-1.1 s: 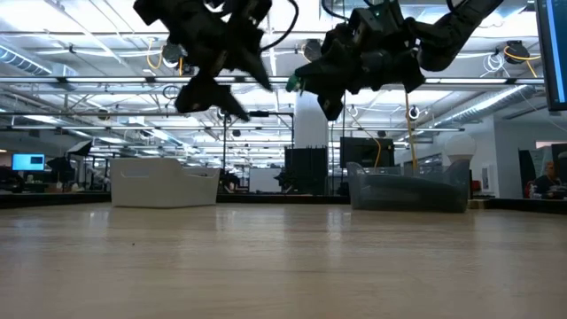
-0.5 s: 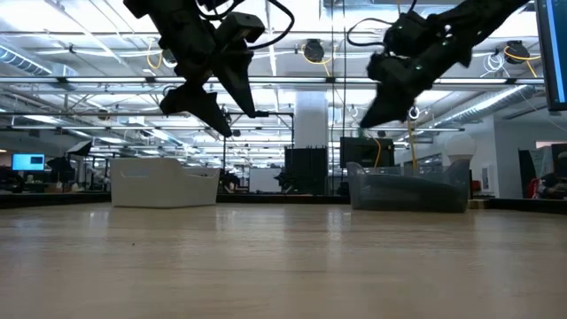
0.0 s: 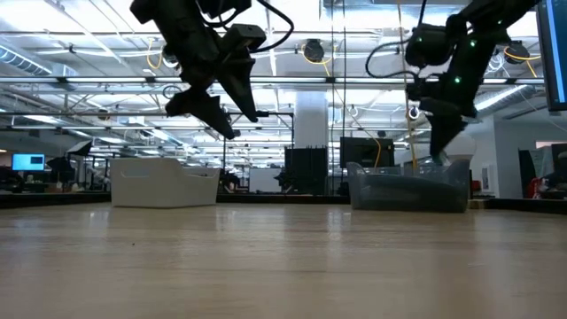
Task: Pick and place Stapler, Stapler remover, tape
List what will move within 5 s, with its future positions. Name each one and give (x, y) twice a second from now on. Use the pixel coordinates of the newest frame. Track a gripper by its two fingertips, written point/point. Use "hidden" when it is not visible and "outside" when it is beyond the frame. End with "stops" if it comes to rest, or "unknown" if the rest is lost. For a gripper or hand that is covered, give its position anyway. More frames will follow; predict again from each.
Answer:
small green stapler: (439, 159) (433, 170) (428, 179) hidden hidden hidden hidden hidden hidden hidden hidden
robot's left gripper: (234, 137)/(255, 120) (239, 134)/(258, 118) (241, 133)/(260, 116) (257, 123)/(276, 103) (271, 112)/(287, 89) (225, 70)/(234, 46) (173, 71)/(170, 43) (149, 84)/(140, 57) (146, 96)/(137, 72) stops
robot's right gripper: (433, 153)/(435, 153) (430, 165)/(433, 165) (427, 177)/(430, 177) (421, 173)/(427, 173) (410, 141)/(418, 143) (415, 112)/(421, 116) (432, 95)/(437, 100) (443, 109)/(448, 116) (428, 124)/(433, 131) (426, 136)/(430, 143) (425, 139)/(429, 147)

